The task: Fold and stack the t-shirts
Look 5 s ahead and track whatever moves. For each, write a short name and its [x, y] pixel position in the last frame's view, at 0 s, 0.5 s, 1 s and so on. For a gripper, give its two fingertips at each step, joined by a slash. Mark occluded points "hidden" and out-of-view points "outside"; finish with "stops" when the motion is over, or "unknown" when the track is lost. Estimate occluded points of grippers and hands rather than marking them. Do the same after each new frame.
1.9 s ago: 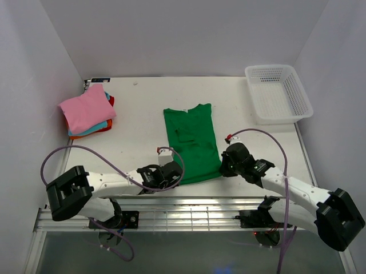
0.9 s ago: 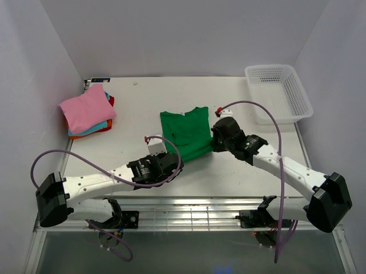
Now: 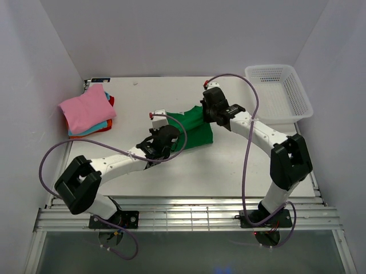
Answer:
green t-shirt: [188, 129] [190, 128] [189, 121] [187, 118] [184, 111] [182, 109] [180, 107] [176, 105] [176, 105] [176, 106] [179, 118]
robot's left gripper: [165, 133]/[165, 133] [166, 125]/[166, 125] [166, 118]/[166, 118] [163, 116]/[163, 116] [161, 110]/[161, 110] [158, 109]/[158, 109] [156, 108]/[156, 108] [141, 102]/[155, 95] [164, 83]/[164, 83] [177, 105]/[177, 105] [178, 118]/[178, 118]
robot's right gripper: [206, 116]/[207, 116] [206, 111]/[206, 111] [204, 103]/[204, 103] [200, 100]/[200, 100] [196, 91]/[196, 91] [192, 89]/[192, 89] [190, 85]/[190, 85] [182, 87]/[194, 84] [187, 84]/[187, 83] [185, 95]/[185, 95] [187, 120]/[188, 120]

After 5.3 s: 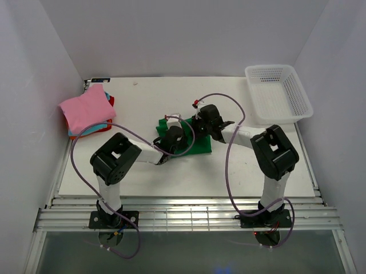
green t-shirt: [185, 136] [189, 151] [190, 156] [190, 156] [190, 156] [190, 156] [192, 153] [195, 152] [198, 152] stops
robot's left gripper: [187, 139]/[187, 139] [191, 155]/[191, 155] [172, 131]/[189, 132] [151, 141]/[167, 140] [156, 141]/[171, 140] [168, 139]/[168, 139] [173, 133]/[173, 133] [179, 129]/[179, 129] [187, 127]/[187, 127] [184, 130]/[195, 132] [174, 117]/[181, 118]
robot's right gripper: [191, 133]/[191, 133] [191, 138]/[194, 137] [201, 142]/[210, 139] [204, 145]/[215, 142] [207, 141]/[214, 140] [208, 142]/[208, 142] [211, 136]/[211, 136] [218, 139]/[218, 139] [222, 139]/[222, 139] [219, 144]/[227, 143] [208, 135]/[210, 134]

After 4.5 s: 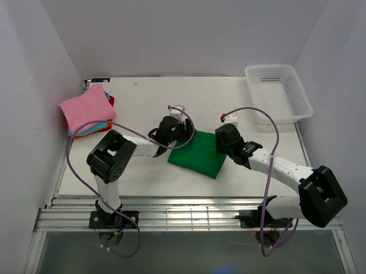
robot's left gripper: [184, 130]/[195, 132] [174, 117]/[181, 118] [195, 131]/[195, 131] [196, 136]/[196, 136] [193, 143]/[193, 143] [188, 146]/[188, 146] [172, 113]/[190, 113] [164, 154]/[181, 153] [171, 162]/[186, 160] [180, 162]/[193, 160] [181, 162]/[194, 160]
robot's right gripper: [218, 144]/[227, 143] [208, 135]/[210, 134] [208, 137]/[208, 137] [215, 145]/[215, 145] [214, 145]/[214, 145] [208, 140]/[209, 140] [213, 118]/[225, 117] [219, 133]/[231, 131] [215, 141]/[227, 138] [208, 145]/[219, 142] [206, 153]/[208, 152]

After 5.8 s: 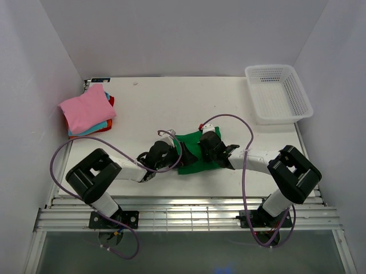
green t-shirt: [199, 151] [200, 151] [203, 151] [193, 144] [178, 133] [163, 120] [148, 109] [135, 103] [121, 94] [111, 84] [103, 89]
robot's left gripper: [185, 161]/[197, 160] [190, 159]/[201, 157] [194, 157]/[197, 157] [186, 152]/[189, 152] [169, 134]/[172, 135] [152, 119]/[155, 119] [138, 108]/[141, 108] [128, 97]/[131, 97] [115, 87]/[119, 87] [102, 82]/[105, 81] [93, 84]/[96, 84]
robot's right gripper: [204, 154]/[204, 154] [203, 155]/[203, 155] [202, 158]/[203, 158] [207, 158]/[207, 158] [213, 149]/[213, 149] [215, 153]/[215, 153] [215, 155]/[215, 155] [214, 155]/[214, 155] [215, 159]/[215, 159] stops

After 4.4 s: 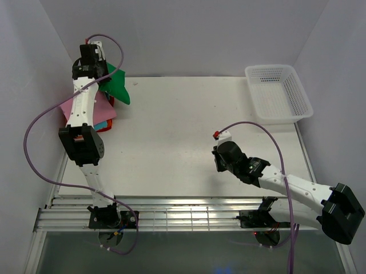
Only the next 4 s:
green t-shirt: [112, 83] [105, 91] [98, 90] [94, 99] [91, 103] [88, 104] [85, 103] [86, 106] [86, 106]
robot's left gripper: [104, 79]/[107, 79] [96, 87]/[99, 86] [80, 80]/[83, 79] [85, 102]/[88, 101] [76, 107]/[80, 106] [78, 115]/[81, 114] [75, 113]/[78, 112] [52, 105]/[67, 93] [72, 96]/[89, 84]

